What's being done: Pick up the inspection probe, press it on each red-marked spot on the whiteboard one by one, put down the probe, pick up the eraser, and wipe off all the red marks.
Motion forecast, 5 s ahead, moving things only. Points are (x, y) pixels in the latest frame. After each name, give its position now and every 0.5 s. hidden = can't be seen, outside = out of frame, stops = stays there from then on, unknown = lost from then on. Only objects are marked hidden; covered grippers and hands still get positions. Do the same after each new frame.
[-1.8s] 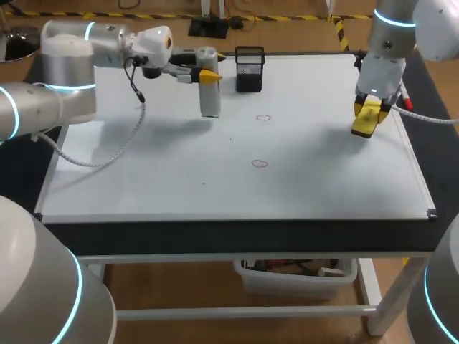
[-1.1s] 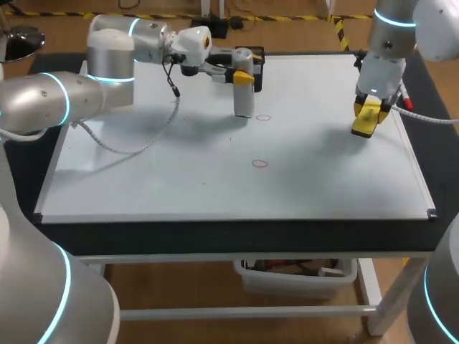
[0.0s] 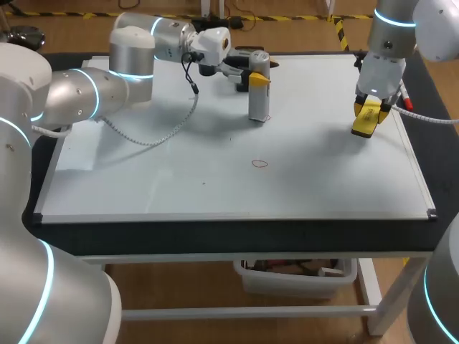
grey inspection probe: (259, 86) (260, 87) (262, 88) (263, 89) (263, 89) (242, 74) (201, 67) (182, 67) (169, 68) (157, 69) (154, 69)
yellow whiteboard eraser: (367, 118) (367, 118) (367, 118) (367, 118) (367, 118) (367, 118) (367, 118) (358, 117) (347, 116) (336, 115) (304, 114)
robot's left gripper: (270, 70) (273, 71) (274, 73) (274, 74) (274, 73) (254, 58) (207, 50) (174, 50) (162, 52) stops
robot's right gripper: (370, 116) (370, 116) (370, 116) (370, 116) (370, 116) (370, 116) (370, 116) (370, 116) (370, 116) (344, 113) (301, 110)

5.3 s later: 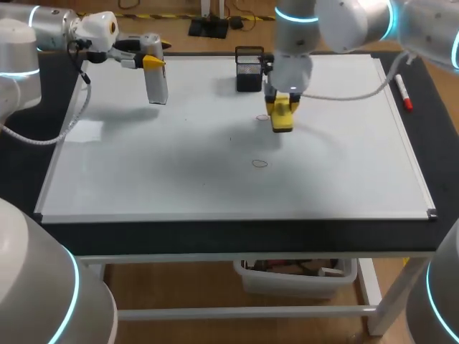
grey inspection probe: (154, 69) (154, 69) (154, 70) (154, 70) (154, 71) (154, 71) (154, 72) (154, 72) (154, 72) (159, 75) (173, 83)
yellow whiteboard eraser: (282, 113) (264, 111) (257, 112) (259, 113) (270, 112) (285, 108) (306, 103) (343, 104) (358, 107) (364, 109) (364, 109)
robot's left gripper: (163, 52) (163, 52) (162, 52) (162, 52) (162, 52) (163, 53) (163, 53) (163, 53) (163, 53) (163, 53) (175, 57)
robot's right gripper: (282, 111) (263, 107) (257, 108) (259, 112) (271, 110) (284, 107) (304, 97) (344, 101) (363, 106) stops

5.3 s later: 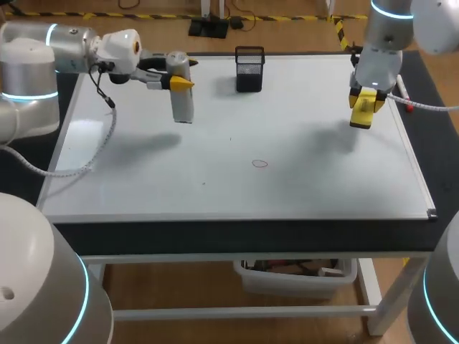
grey inspection probe: (181, 87) (212, 111) (239, 120) (252, 126) (260, 130) (261, 133) (261, 133) (257, 125) (246, 117) (210, 105) (177, 96)
robot's left gripper: (190, 71) (223, 95) (250, 104) (269, 113) (272, 116) (272, 119) (272, 119) (272, 117) (257, 100) (215, 83) (183, 78)

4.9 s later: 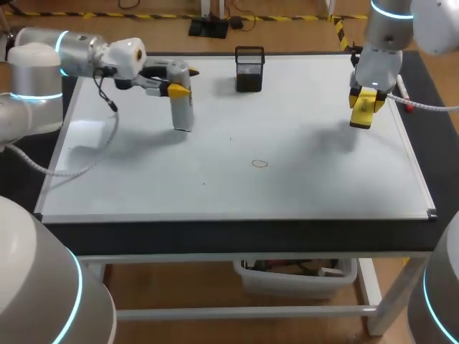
grey inspection probe: (181, 96) (164, 96) (151, 96) stops
yellow whiteboard eraser: (364, 109) (364, 109) (362, 111) (331, 133) (295, 149) (278, 156) (265, 161) (252, 166) (264, 166) (276, 165) (271, 159)
robot's left gripper: (189, 79) (166, 78) (159, 77) stops
robot's right gripper: (365, 107) (365, 107) (363, 108) (330, 135) (296, 147) (261, 154) (248, 158) (251, 161) (262, 163) (276, 162) (280, 156)

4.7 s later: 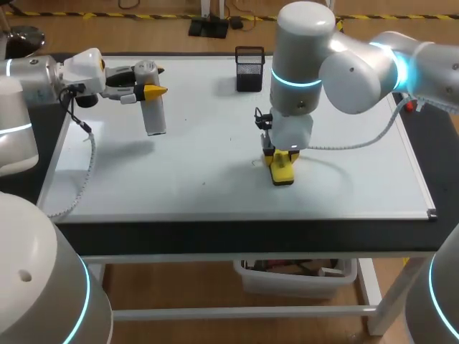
yellow whiteboard eraser: (281, 165) (265, 155) (250, 164) (253, 164) (267, 162) (284, 159) (299, 149) (305, 145) (306, 130) (311, 104) (304, 92)
robot's right gripper: (280, 162) (268, 149) (246, 161) (251, 160) (267, 159) (283, 157) (301, 146) (306, 143) (307, 124) (311, 101) (302, 86)

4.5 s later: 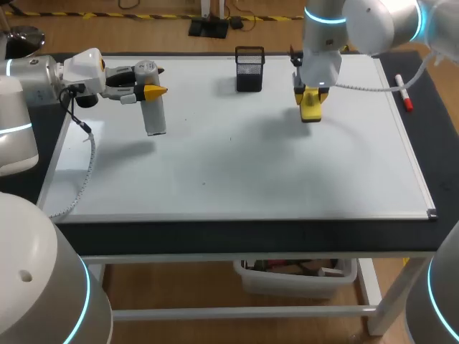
grey inspection probe: (151, 98) (151, 98) (151, 98) (151, 98) (151, 98) (151, 98) (151, 98) (151, 98) (151, 98) (158, 88) (165, 78)
yellow whiteboard eraser: (311, 104) (304, 92) (297, 80) stops
robot's left gripper: (158, 78) (158, 78) (158, 78) (158, 78) (158, 78) (158, 78) (158, 78) (158, 78) (158, 78) (158, 78) (174, 59)
robot's right gripper: (311, 101) (302, 86) (297, 77) (297, 77) (299, 78) (304, 69) (328, 50) (346, 35) (364, 29) (370, 19) (370, 20)

